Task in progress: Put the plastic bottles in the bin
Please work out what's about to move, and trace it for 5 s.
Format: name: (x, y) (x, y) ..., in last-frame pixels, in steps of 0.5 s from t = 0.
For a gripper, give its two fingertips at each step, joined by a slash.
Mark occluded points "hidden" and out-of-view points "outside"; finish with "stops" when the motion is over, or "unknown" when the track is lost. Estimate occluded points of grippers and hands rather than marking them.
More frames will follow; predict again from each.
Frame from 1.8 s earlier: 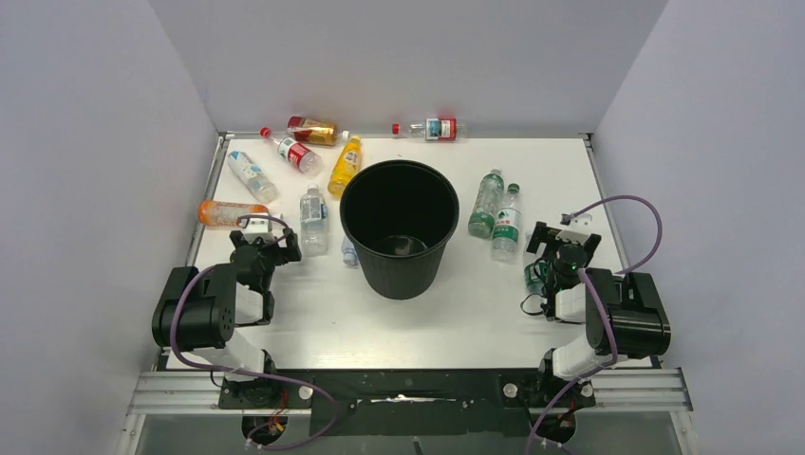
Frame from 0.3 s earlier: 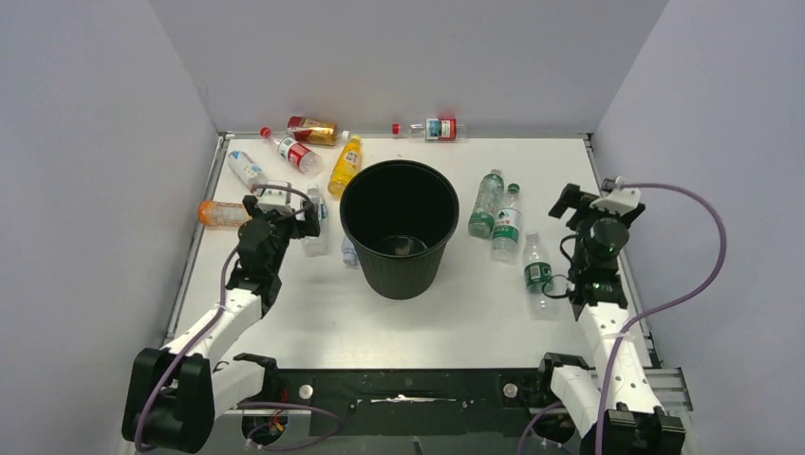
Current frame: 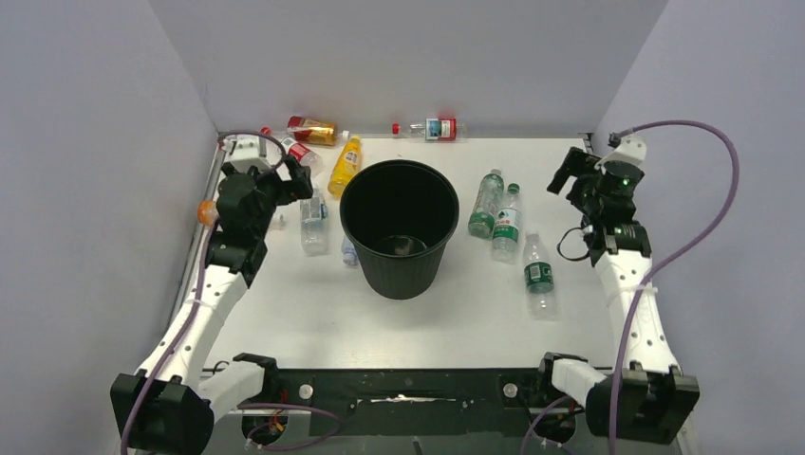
clear bottle with dark green label and white cap: (540, 277) (540, 277) (536, 275) (533, 267) (527, 222) (486, 152) (414, 170) (397, 239) (412, 243) (422, 235) (405, 229)
robot's left gripper: (271, 171)/(307, 167) (274, 198)/(302, 186) (277, 211)/(304, 197) (285, 214)/(313, 203) (312, 224)/(341, 217) (310, 233)/(340, 227) (307, 233)/(337, 227) (303, 230)/(334, 224) (297, 225)/(329, 217) (285, 213)/(317, 202) (291, 225)/(323, 216)
robot's right gripper: (558, 175)/(596, 188) (532, 242)/(567, 254) (516, 260)/(549, 269) (521, 262)/(541, 268) (530, 214)/(548, 218) (473, 131)/(492, 130) (393, 151)/(411, 145) (374, 175)/(410, 160) (445, 166)/(483, 161) (468, 187)/(505, 188) (476, 217)/(509, 222)

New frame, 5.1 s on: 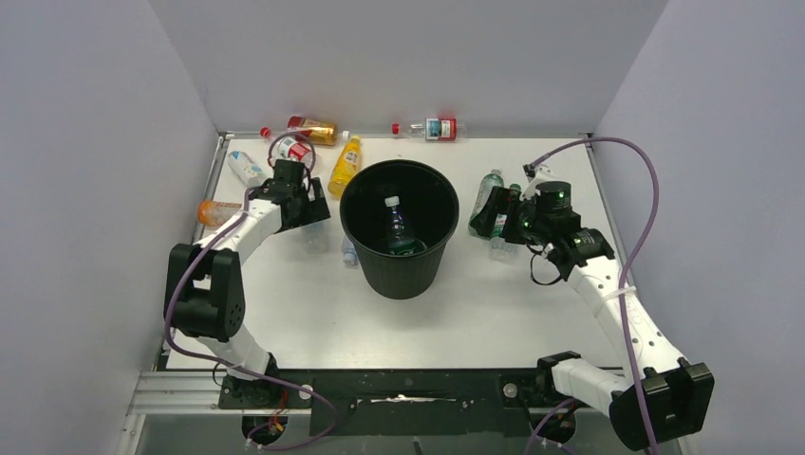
clear bottle with blue-lettered label and white cap: (313, 221) (313, 221) (310, 205) (313, 182) (317, 158) (364, 148) (395, 169) (413, 216) (416, 229) stops
robot's left gripper: (291, 226)/(322, 217) (303, 239)/(327, 234) (301, 230)/(322, 225) (295, 232)/(317, 227) (300, 210)/(321, 204) (361, 182)/(382, 179) (391, 198)/(415, 197) (367, 208)/(404, 206) (295, 197)/(332, 191) (294, 216)/(327, 209) (297, 230)/(329, 222)
robot's right gripper: (473, 223)/(505, 228) (470, 230)/(500, 236) (469, 232)/(500, 238) (473, 225)/(505, 234) (484, 229)/(517, 239) (482, 244)/(515, 251) (479, 241)/(511, 245) (481, 232)/(513, 237) (486, 225)/(520, 234) (496, 224)/(529, 235) (495, 230)/(523, 239)

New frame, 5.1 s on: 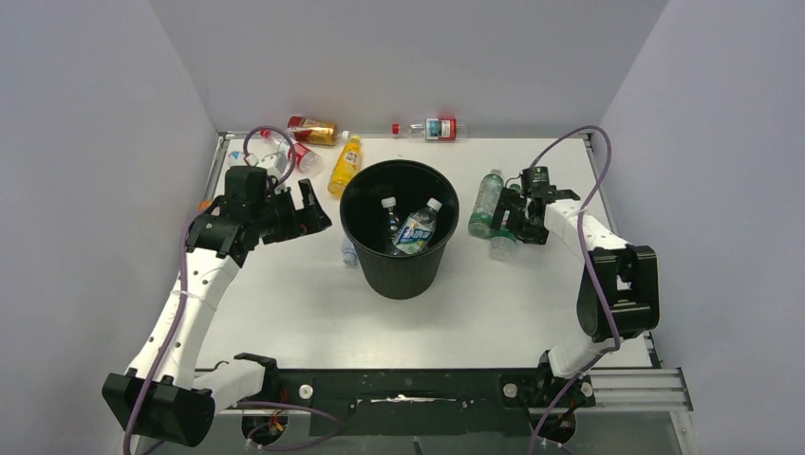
clear bottle with blue-lettered label and white cap: (416, 229) (416, 229) (416, 229) (416, 229) (416, 229) (417, 228) (419, 228) (421, 227) (421, 227) (424, 227) (432, 225)
clear bottle with green cap: (507, 222) (511, 222) (527, 199) (526, 159) (487, 139) (451, 157) (423, 186) (400, 208) (396, 209) (399, 207) (407, 203)
robot's left gripper: (297, 229)/(329, 222) (296, 234)/(329, 225) (299, 237)/(332, 228) (297, 230)/(331, 221) (295, 224)/(329, 217) (291, 223)/(325, 215) (289, 228)/(324, 220) (289, 236)/(324, 227) (298, 241)/(332, 232) (317, 248)/(349, 241) (333, 244)/(364, 239)
robot's right gripper: (497, 231)/(524, 240) (502, 243)/(522, 249) (515, 230)/(537, 235) (518, 196)/(541, 200) (476, 180)/(497, 176) (414, 191)/(433, 184) (386, 202)/(411, 192) (387, 190)/(421, 177) (445, 182)/(482, 177) (471, 201)/(507, 204) (474, 206)/(510, 210)

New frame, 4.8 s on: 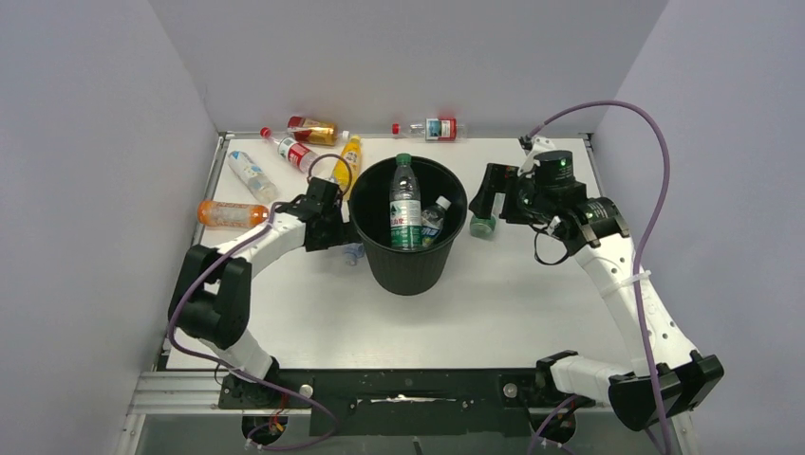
slim bluish clear bottle: (355, 236) (356, 236) (344, 224) (335, 172) (364, 155) (379, 205) (386, 222) (386, 215) stops
green-tinted bottle with white cap: (488, 205) (488, 205) (488, 205) (488, 205) (488, 205) (488, 205) (488, 205) (488, 205) (488, 205) (485, 205) (488, 226)
robot's left gripper: (328, 246)/(360, 240) (346, 244)/(364, 243) (335, 240)/(352, 238) (324, 190)/(343, 187) (354, 173)/(373, 171) (374, 175)/(399, 175) (368, 183)/(402, 183) (333, 178)/(368, 175) (310, 194)/(344, 188) (298, 198)/(332, 191) (298, 206)/(331, 200)
robot's right gripper: (472, 205)/(508, 209) (475, 208)/(511, 212) (479, 207)/(514, 212) (482, 207)/(517, 212) (483, 209)/(518, 213) (484, 208)/(519, 213) (486, 207)/(521, 213) (497, 202)/(530, 212) (487, 206)/(516, 217) (471, 206)/(496, 216) (469, 237)/(488, 244)

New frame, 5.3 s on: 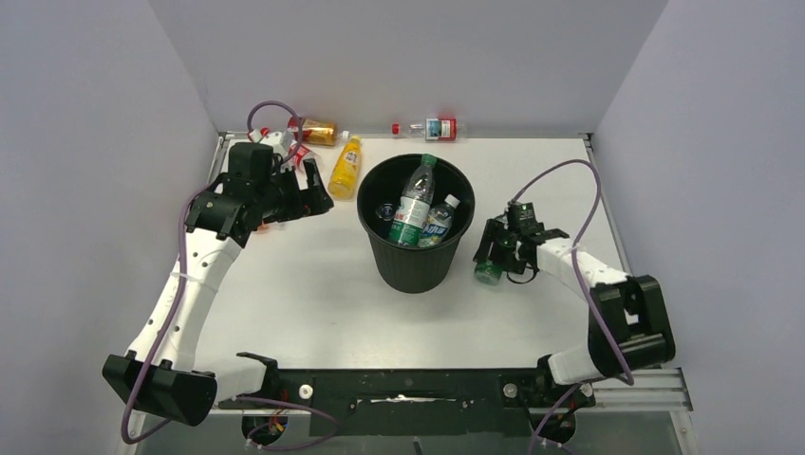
green-tinted bottle with white cap: (494, 249) (492, 221) (491, 188) (473, 169) (454, 152) (436, 178) (436, 199) stops
robot's left gripper: (297, 209)/(331, 203) (304, 211)/(337, 205) (304, 215)/(338, 209) (306, 217)/(339, 211) (307, 217)/(340, 212) (306, 217)/(339, 211) (306, 216)/(339, 210) (313, 208)/(346, 204) (316, 188)/(347, 187) (322, 177)/(351, 176) (328, 181)/(349, 181)
robot's right gripper: (478, 260)/(498, 267) (480, 237)/(501, 242) (467, 216)/(490, 218) (469, 204)/(492, 203) (433, 186)/(456, 183) (417, 190)/(451, 183) (421, 185)/(452, 178) (444, 190)/(485, 183) (453, 204)/(493, 200) (459, 207)/(500, 204) (462, 210)/(502, 207)

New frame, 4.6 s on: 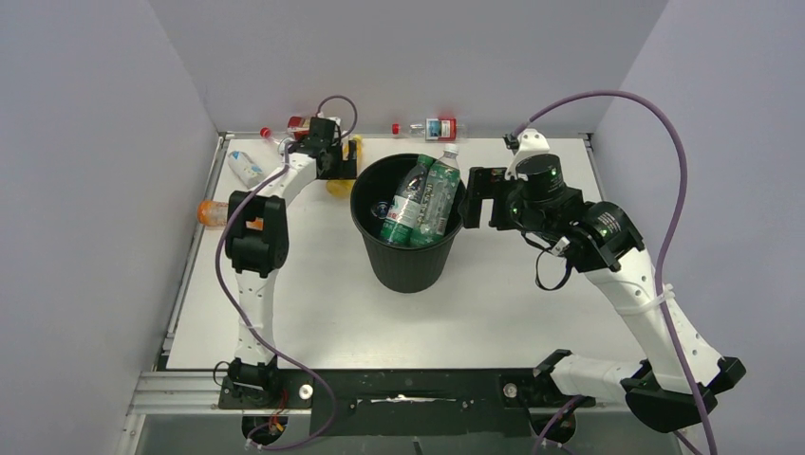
yellow juice bottle: (346, 167) (341, 170) (342, 163) (345, 131) (371, 125) (394, 154) (386, 174) (378, 178) stops
robot's left gripper: (324, 177)/(352, 176) (327, 185)/(348, 184) (324, 178)/(347, 176) (318, 162)/(343, 160) (340, 142)/(362, 140) (384, 199)/(403, 197) (363, 190)/(392, 187) (345, 194)/(373, 192) (337, 201)/(365, 201) (320, 196)/(353, 195) (320, 200)/(351, 199)
robot's right gripper: (461, 207)/(502, 204) (461, 215)/(501, 212) (475, 245)/(513, 247) (472, 259)/(508, 264) (470, 258)/(505, 263) (467, 256)/(502, 261) (462, 249)/(498, 253) (469, 203)/(500, 207) (460, 192)/(488, 194) (456, 196)/(483, 196) (450, 198)/(474, 197)

